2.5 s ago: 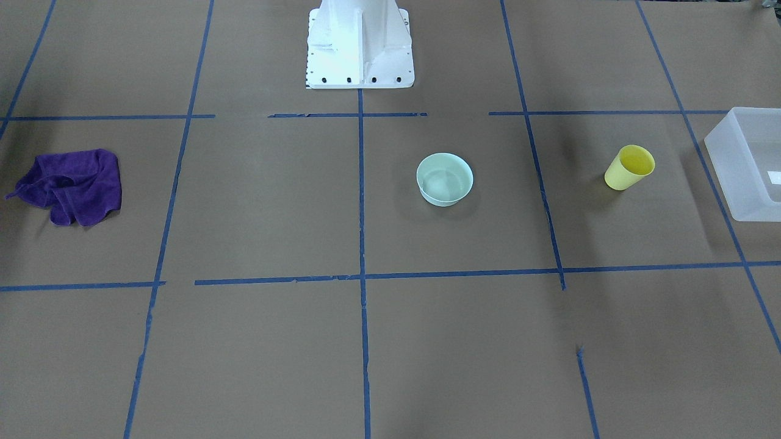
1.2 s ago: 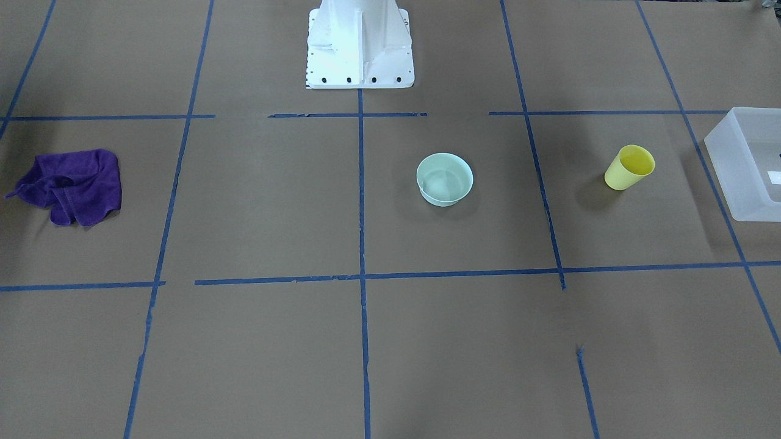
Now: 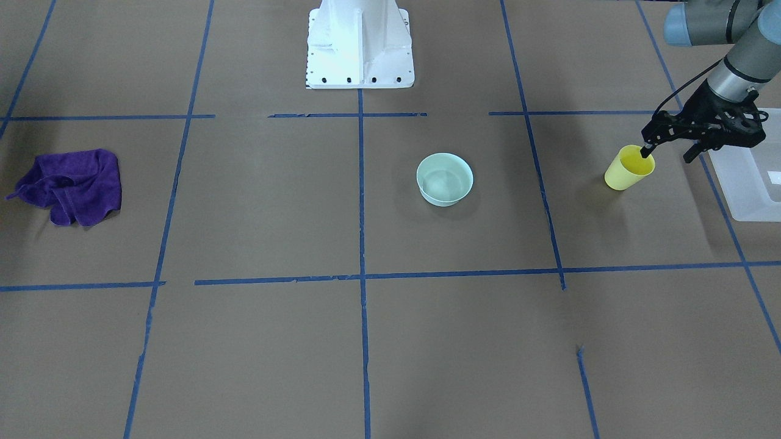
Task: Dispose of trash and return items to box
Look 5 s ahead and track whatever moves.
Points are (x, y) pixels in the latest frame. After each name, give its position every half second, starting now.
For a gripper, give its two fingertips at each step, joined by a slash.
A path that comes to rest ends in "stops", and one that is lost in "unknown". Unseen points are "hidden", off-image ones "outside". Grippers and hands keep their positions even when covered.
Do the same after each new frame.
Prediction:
yellow cup: (628, 167) (628, 167) (626, 165) (624, 162) (672, 160) (722, 158) (747, 157) hidden hidden hidden hidden
purple cloth: (72, 185) (72, 185) (72, 185) (72, 185) (72, 185) (72, 185) (73, 185) (74, 185) (75, 185) (65, 183) (45, 148)
robot's left gripper: (684, 161)/(644, 156) (669, 167)/(634, 163) (655, 173)/(636, 171) (638, 168)/(637, 168) (665, 156)/(664, 156) (745, 164)/(743, 164) outside outside outside outside outside
robot's right gripper: outside outside outside outside outside (16, 192)/outside (80, 193)/(35, 195) (94, 187)/(51, 189) (83, 188)/(66, 188) (64, 181)/(58, 181) (39, 142)/(33, 141)

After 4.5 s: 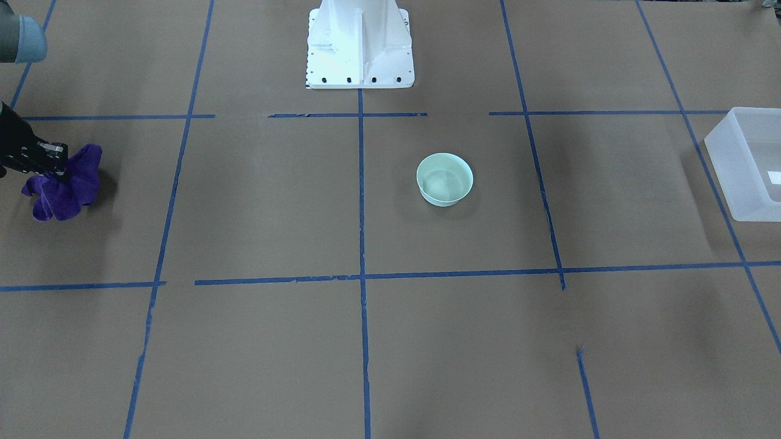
purple cloth: (65, 183) (44, 145) hidden hidden hidden hidden hidden hidden hidden hidden hidden
robot's left gripper: outside outside outside outside (780, 169)/(777, 168) outside/(764, 162) outside outside outside (726, 189)/(677, 180) (611, 174)/(570, 167)
robot's right gripper: (63, 180)/(56, 180) (37, 139)/(31, 139) outside outside outside outside outside outside outside outside outside

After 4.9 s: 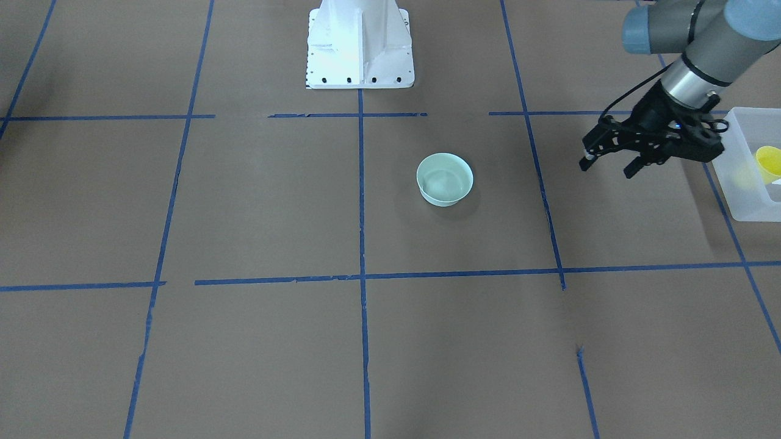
pale green bowl: (444, 179) (444, 179) (444, 179) (440, 173) (447, 169) (517, 172) (586, 175) hidden hidden hidden hidden
robot's left gripper: (622, 176)/(581, 169) (525, 168)/(488, 166) (491, 171)/(456, 171) (472, 173)/(450, 174) (459, 167)/(458, 167) (511, 166)/(509, 166) (607, 177)/(606, 177) (744, 188)/(743, 188) outside outside outside

